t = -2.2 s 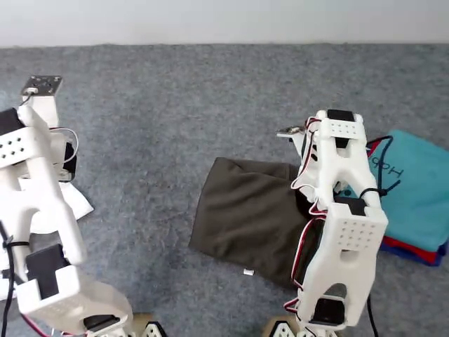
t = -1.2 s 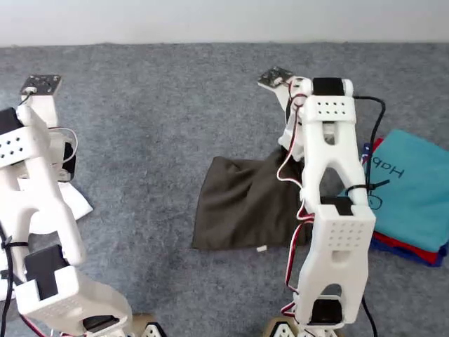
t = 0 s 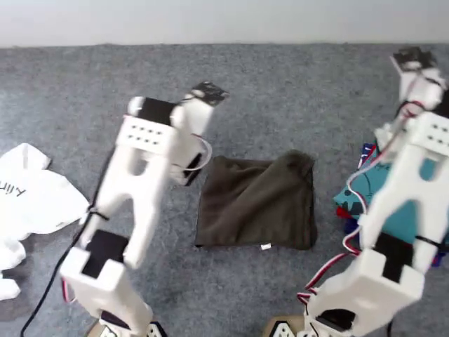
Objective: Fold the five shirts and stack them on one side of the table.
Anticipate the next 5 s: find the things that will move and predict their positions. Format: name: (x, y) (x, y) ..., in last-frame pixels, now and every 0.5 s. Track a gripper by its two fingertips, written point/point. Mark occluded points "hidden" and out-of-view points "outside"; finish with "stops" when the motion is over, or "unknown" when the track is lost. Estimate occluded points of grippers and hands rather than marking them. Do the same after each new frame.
dark olive folded shirt: (257, 201) (257, 201) (257, 201) (257, 201) (252, 199) (249, 197) (248, 197) (249, 197) (252, 200) stops
left gripper: (188, 188)/(173, 180) (220, 182)/(208, 175) (208, 173)/(196, 167) (226, 170)/(216, 163) (218, 167)/(207, 162) (207, 160)/(195, 154) (177, 153)/(164, 148) (78, 153)/(62, 153) (52, 161)/(36, 164) (41, 165)/(25, 168) (45, 168)/(29, 170)
right gripper: (378, 153)/(391, 147) (398, 183)/(412, 176) (408, 196)/(422, 188) (408, 196)/(422, 188) (408, 196)/(422, 188) (384, 190)/(398, 182) (337, 191)/(351, 183) (271, 208)/(285, 199) (269, 212)/(285, 202) (269, 205)/(293, 200) (266, 200)/(297, 200)

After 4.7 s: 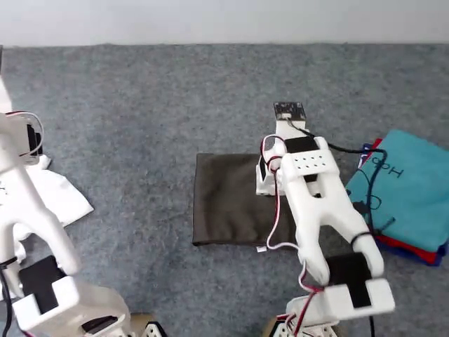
dark olive folded shirt: (253, 201) (253, 201) (252, 201) (259, 184) (262, 173) (264, 166) (261, 165) (254, 161) (259, 157) (291, 148) (373, 125)
right gripper: (269, 199)/(297, 197) (264, 201)/(296, 201) (268, 204)/(290, 195) (271, 177)/(279, 166) (269, 161)/(281, 153) (262, 152)/(293, 151) (252, 157)/(286, 163) (247, 159)/(275, 168) (260, 156)/(269, 159) (287, 139)/(296, 141) (356, 122)/(364, 125)

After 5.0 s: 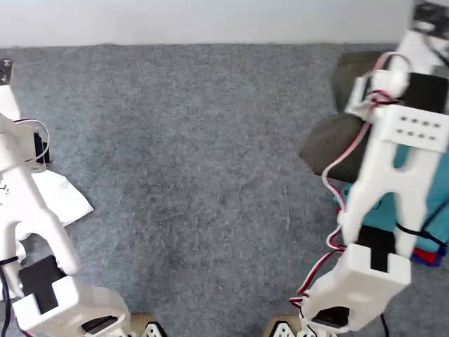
dark olive folded shirt: (373, 125) (389, 160) (399, 182) (399, 186) (399, 190) (400, 190) stops
left gripper: (48, 169)/(32, 172) (48, 170)/(32, 173) (48, 171)/(32, 173) (48, 171)/(32, 173) (48, 171)/(32, 173) (48, 171)/(32, 173) (49, 174)/(33, 177) (52, 191)/(35, 194) (56, 208)/(38, 212) (61, 221)/(42, 224) (76, 218)/(55, 219)
right gripper: (356, 122)/(364, 125) (393, 152)/(402, 155) (417, 168)/(426, 173) (418, 166)/(431, 174) (420, 163)/(435, 176) outside outside outside outside (416, 221)/(434, 218) (385, 231)/(402, 228)

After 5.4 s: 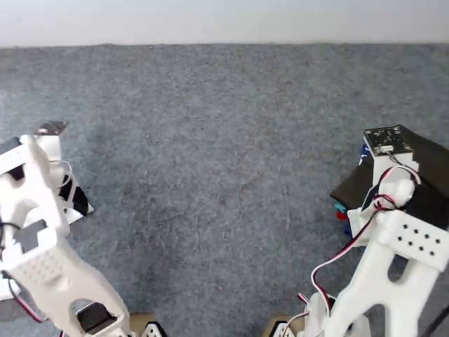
white printed shirt: (25, 211) (25, 208) (76, 194) (112, 187) (112, 187) (112, 187) (108, 171) stops
left gripper: (87, 215)/(65, 215) (86, 190)/(79, 189) (182, 147)/(177, 144) (242, 161)/(225, 152) (166, 187)/(143, 180) (89, 213)/(62, 208) (63, 188)/(56, 187) (50, 162)/(34, 158) (63, 186)/(39, 175) (88, 229)/(66, 215) (109, 223)/(96, 216)

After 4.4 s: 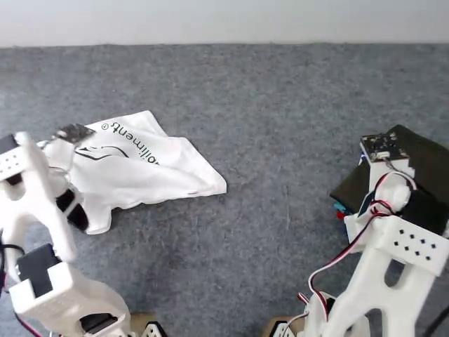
left gripper: (84, 230)/(60, 215) (105, 225)/(90, 216) (141, 223)/(133, 218) (166, 222)/(160, 216) (143, 211)/(136, 205) (138, 199)/(131, 194) (145, 177)/(134, 171) (130, 154)/(111, 146) (88, 163)/(65, 159) (67, 178)/(42, 177) (66, 181)/(41, 180)
right gripper: (357, 244)/(374, 241) (356, 245)/(373, 243) (355, 246)/(372, 244) (355, 246)/(372, 244) (355, 246)/(372, 244) (355, 246)/(372, 244) (354, 246)/(371, 243) (326, 234)/(343, 229) (259, 214)/(276, 203) (214, 204)/(228, 192) (206, 198)/(215, 190)

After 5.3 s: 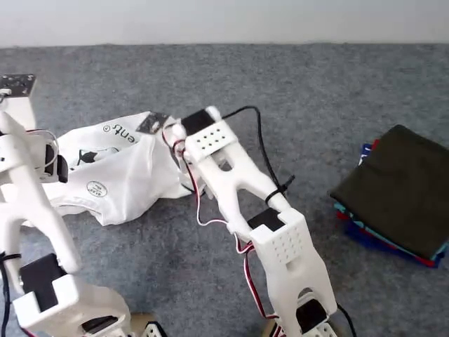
white printed shirt: (108, 174) (103, 172) (102, 173) (101, 174) (101, 176) (101, 176) (101, 176) (102, 176) (108, 168) (139, 148) (176, 136)
left gripper: (65, 183)/(40, 182) (101, 199)/(74, 195) (123, 198)/(94, 192) (141, 192)/(111, 185) (160, 187)/(128, 178) (162, 197)/(131, 190) (166, 201)/(138, 194) (159, 197)/(141, 193) (122, 179)/(114, 178) (54, 165)/(45, 166) (11, 176)/(1, 178)
right gripper: (201, 194)/(207, 190) (212, 161)/(217, 156) (215, 156)/(220, 151) (215, 159)/(221, 153) (216, 161)/(222, 155) (216, 161)/(222, 155) (216, 161)/(222, 155) (219, 159)/(225, 153) (231, 147)/(237, 141) (267, 115)/(274, 109) (303, 84)/(311, 79)

